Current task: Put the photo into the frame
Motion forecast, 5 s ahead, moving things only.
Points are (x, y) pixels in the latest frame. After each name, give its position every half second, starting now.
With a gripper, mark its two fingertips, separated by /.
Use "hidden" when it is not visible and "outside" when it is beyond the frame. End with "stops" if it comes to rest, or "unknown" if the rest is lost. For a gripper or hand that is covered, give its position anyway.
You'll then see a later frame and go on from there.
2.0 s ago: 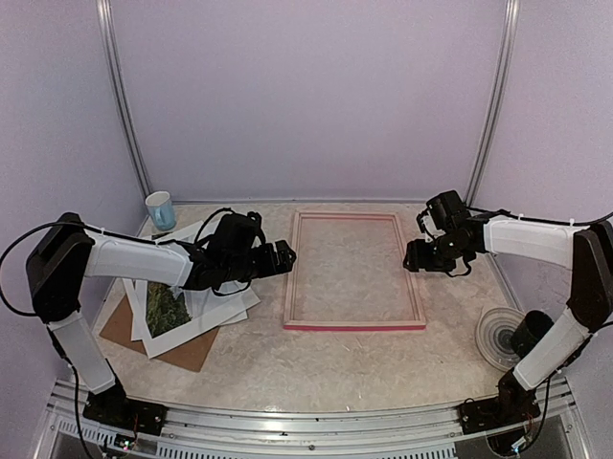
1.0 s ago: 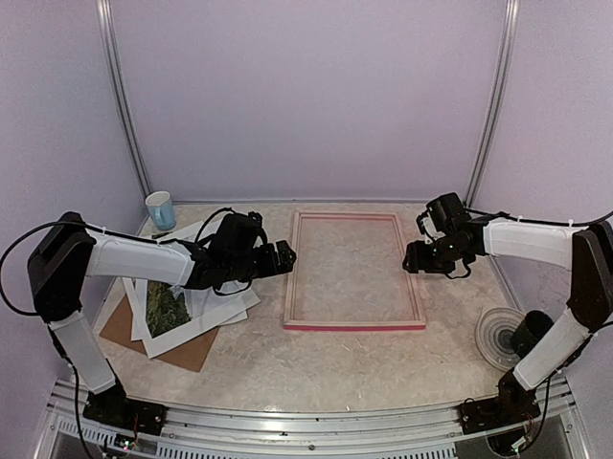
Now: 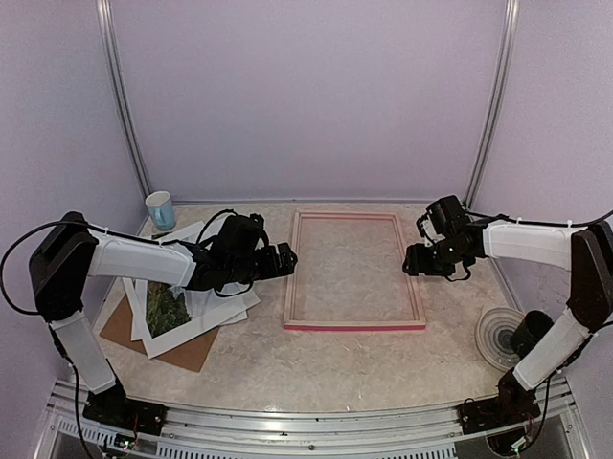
robot's left gripper: (263, 266)/(296, 259) (263, 266)/(296, 259) (265, 268)/(298, 261) (269, 267)/(302, 260) (277, 265)/(310, 258) (278, 266)/(310, 259) (281, 263)/(313, 257) (280, 265)/(311, 259) (281, 265)/(311, 259) (288, 269)/(318, 263) (288, 278)/(319, 273)
robot's right gripper: (405, 268)/(426, 269) (405, 269)/(426, 269) (405, 269)/(427, 270) (406, 271)/(427, 272) (408, 270)/(429, 271) (410, 262)/(430, 265) (408, 261)/(427, 265) (402, 263)/(421, 268) (398, 264)/(416, 269) (396, 268)/(412, 273) (397, 278)/(413, 283)

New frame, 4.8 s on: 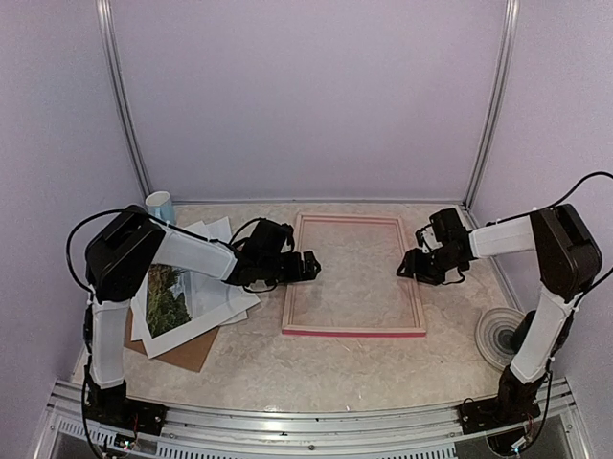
pink wooden picture frame: (351, 271) (351, 286) (350, 292) stops
robot's left gripper: (290, 274)/(320, 269) (286, 288)/(317, 282) (283, 298)/(316, 293) (275, 284)/(309, 279) (260, 271)/(295, 264) (225, 282)/(263, 280) (228, 295)/(266, 306) (228, 295)/(261, 312) (233, 298)/(255, 313) stops
robot's right gripper: (397, 273)/(413, 278) (397, 291)/(414, 295) (398, 299)/(418, 303) (402, 251)/(423, 256) (401, 254)/(424, 258) (400, 249)/(425, 254) (397, 253)/(427, 260) (396, 253)/(425, 259) stops

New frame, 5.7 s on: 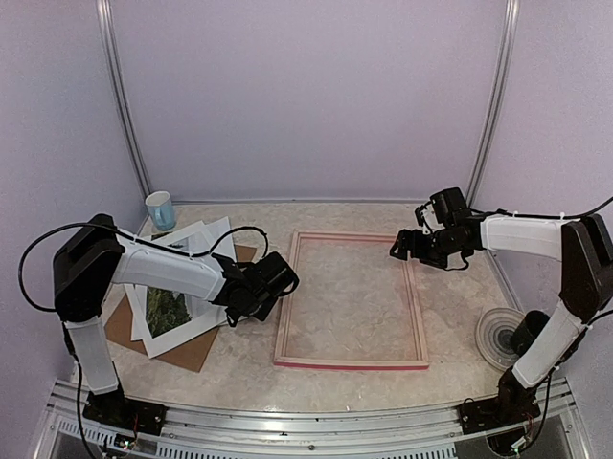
robot's left gripper: (244, 290)/(263, 301) (247, 291)/(261, 299) (251, 294)/(256, 297) (249, 294)/(256, 297) (237, 288)/(268, 308) (232, 289)/(265, 311) (228, 290)/(261, 312) (230, 288)/(260, 314) (234, 292)/(261, 319) (234, 293)/(255, 314) (237, 296)/(251, 309)

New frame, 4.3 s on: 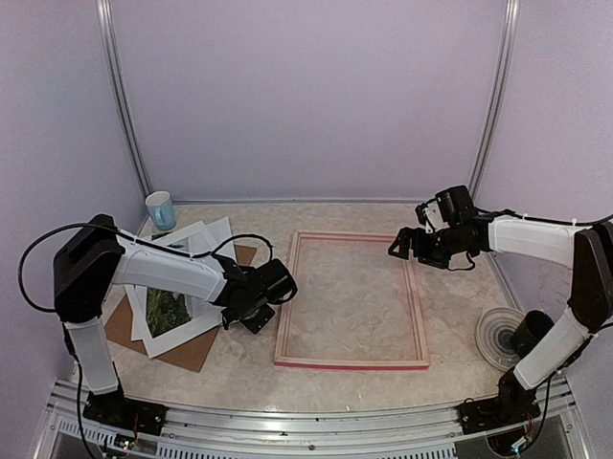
robot's left gripper: (233, 293)/(257, 316) (235, 295)/(252, 312) (242, 297)/(251, 306) (250, 297)/(254, 300) (254, 294)/(254, 295) (248, 286)/(265, 299) (247, 296)/(263, 310) (248, 290)/(262, 304) (243, 293)/(254, 307) (243, 296)/(247, 301) (248, 296)/(250, 299)

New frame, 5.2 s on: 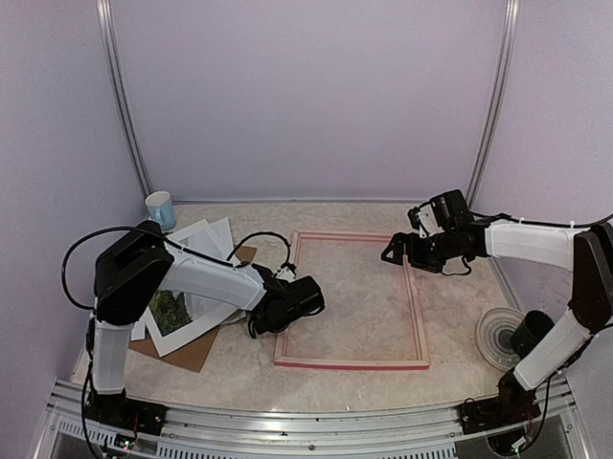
white mat board: (191, 278) (207, 281) (240, 290) (273, 298) (291, 301) stops
robot's left gripper: (250, 292)/(253, 295) (264, 290)/(266, 291) (296, 304)/(298, 306) (334, 323)/(336, 325) (355, 337)/(359, 342) (347, 337)/(368, 365) (313, 300)/(355, 329) (228, 282)/(272, 287) (224, 295)/(267, 299) (223, 301)/(266, 305) (225, 305)/(268, 309)
robot's right gripper: (382, 257)/(410, 263) (382, 257)/(411, 264) (383, 258)/(411, 265) (387, 258)/(414, 266) (387, 258)/(413, 267) (383, 263)/(407, 273) (364, 284)/(387, 292) (349, 291)/(370, 299) (341, 292)/(361, 301) (337, 294)/(353, 306) (335, 295)/(345, 305)

